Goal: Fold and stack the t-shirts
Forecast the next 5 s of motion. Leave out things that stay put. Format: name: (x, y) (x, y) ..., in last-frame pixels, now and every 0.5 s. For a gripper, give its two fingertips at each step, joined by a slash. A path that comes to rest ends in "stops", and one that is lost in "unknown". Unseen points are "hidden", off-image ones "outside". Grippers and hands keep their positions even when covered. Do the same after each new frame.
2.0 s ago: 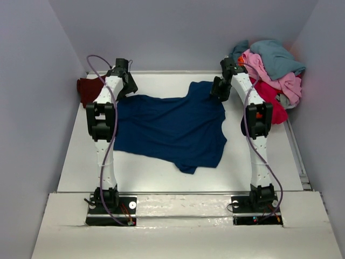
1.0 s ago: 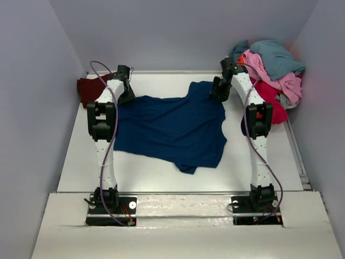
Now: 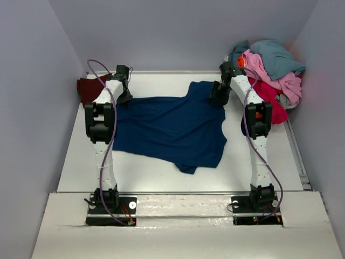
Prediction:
robot's left gripper: (123, 105)/(127, 103) (123, 101)/(124, 100) (124, 101)/(124, 101) (125, 101)/(125, 101) (127, 101)/(127, 101) (127, 100)/(127, 100) (126, 100)/(126, 100) (126, 100)/(126, 100) (126, 99)/(126, 99) stops
robot's right gripper: (209, 104)/(216, 107) (209, 106)/(217, 109) (211, 94)/(219, 98) (213, 84)/(220, 88) (212, 81)/(218, 86) (211, 83)/(218, 87) (212, 83)/(219, 87) (215, 82)/(221, 87) (214, 80)/(219, 86) (216, 84)/(223, 89) (217, 87)/(225, 91)

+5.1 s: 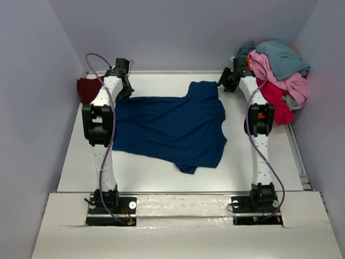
robot's left gripper: (127, 97)/(127, 97) (127, 96)/(127, 96) (127, 96)/(127, 96) (127, 96)/(127, 96) (127, 96)/(127, 96) (128, 92)/(128, 92) (132, 86)/(132, 86) (120, 88)/(120, 88) (127, 91)/(127, 91) (127, 80)/(127, 80) (122, 79)/(122, 79)
robot's right gripper: (217, 87)/(224, 91) (214, 85)/(221, 90) (207, 87)/(212, 92) (198, 91)/(203, 95) (202, 96)/(202, 96) (209, 96)/(209, 96) (216, 78)/(216, 78) (223, 92)/(223, 92) (219, 96)/(219, 96) (216, 89)/(216, 89) (220, 83)/(220, 83)

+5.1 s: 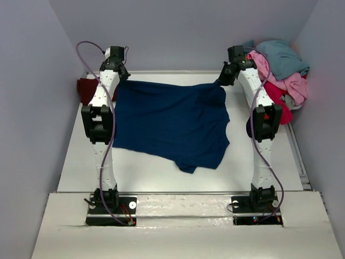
navy blue t-shirt: (171, 121) (171, 124) (171, 127) (170, 130) (171, 133) stops
robot's left gripper: (123, 80)/(123, 80) (124, 84)/(124, 84) (122, 88)/(122, 88) (123, 95)/(123, 95) (124, 103)/(124, 103) (125, 110)/(125, 110) (121, 114)/(129, 108) (121, 109)/(132, 102) (125, 103)/(135, 97) (125, 105)/(135, 99) (125, 106)/(135, 101)
robot's right gripper: (220, 84)/(220, 84) (220, 95)/(220, 95) (222, 95)/(222, 95) (217, 105)/(217, 105) (216, 114)/(216, 114) (214, 119)/(214, 119) (209, 119)/(217, 121) (211, 116)/(220, 117) (209, 103)/(218, 104) (211, 105)/(219, 107) (211, 112)/(219, 114)

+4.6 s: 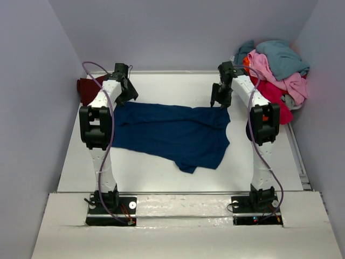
robot's right gripper: (211, 107)/(219, 109) (211, 112)/(219, 114) (212, 112)/(219, 114) (216, 112)/(222, 113) (215, 116)/(220, 118) (218, 117)/(218, 117) (218, 118)/(218, 118) (212, 129)/(212, 129) (212, 136)/(217, 136) (210, 136)/(215, 137) (205, 123)/(210, 124)

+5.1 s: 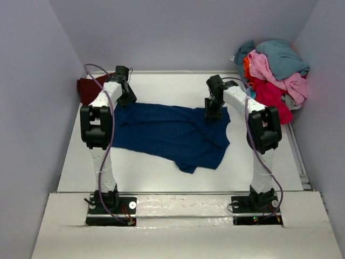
robot's left gripper: (127, 107)/(134, 103) (127, 107)/(133, 104) (127, 107)/(133, 104) (127, 107)/(133, 104) (126, 107)/(133, 104) (126, 107)/(132, 104) (126, 107)/(132, 104) (126, 108)/(133, 105) (124, 108)/(131, 105) (117, 106)/(124, 103) (116, 112)/(122, 109)
robot's right gripper: (206, 123)/(210, 123) (210, 123)/(215, 124) (210, 129)/(215, 130) (211, 129)/(212, 130) (209, 130)/(209, 130) (202, 130)/(202, 130) (198, 140)/(198, 140) (190, 145)/(196, 143) (188, 123)/(195, 123) (194, 124)/(200, 124) (200, 118)/(206, 118)

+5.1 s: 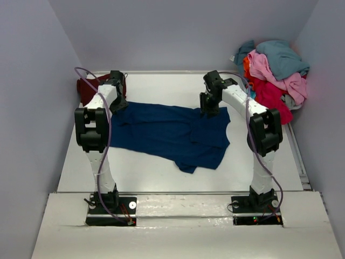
robot's left gripper: (116, 114)/(123, 111) (118, 105)/(124, 101) (120, 111)/(127, 108) (121, 111)/(127, 108) (122, 111)/(126, 109) (122, 113)/(123, 112) stops
robot's right gripper: (201, 117)/(207, 117) (205, 116)/(210, 117) (207, 125)/(210, 126) (210, 135)/(212, 135) (210, 139)/(210, 139) (212, 138)/(212, 138) (221, 129)/(221, 129) (216, 130)/(221, 132) (220, 138)/(228, 141) (221, 143)/(231, 147) (219, 144)/(228, 149)

